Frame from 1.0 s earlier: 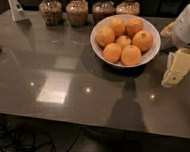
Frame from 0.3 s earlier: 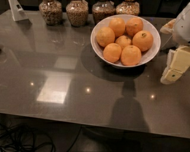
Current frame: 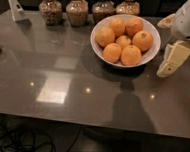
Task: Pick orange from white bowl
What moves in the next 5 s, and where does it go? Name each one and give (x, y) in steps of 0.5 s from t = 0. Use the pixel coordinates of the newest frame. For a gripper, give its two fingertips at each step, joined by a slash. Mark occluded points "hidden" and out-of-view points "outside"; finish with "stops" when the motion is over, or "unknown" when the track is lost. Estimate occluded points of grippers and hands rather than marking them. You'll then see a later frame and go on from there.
robot gripper: (159, 75)/(158, 25) (152, 63)/(152, 15) (149, 59)/(150, 12) (144, 52)/(152, 5) (136, 41)/(150, 0) (131, 33)/(145, 1) (128, 27)/(140, 6) (127, 29)/(139, 9) (126, 30)/(138, 12) (126, 32)/(138, 14) (126, 34)/(138, 16)

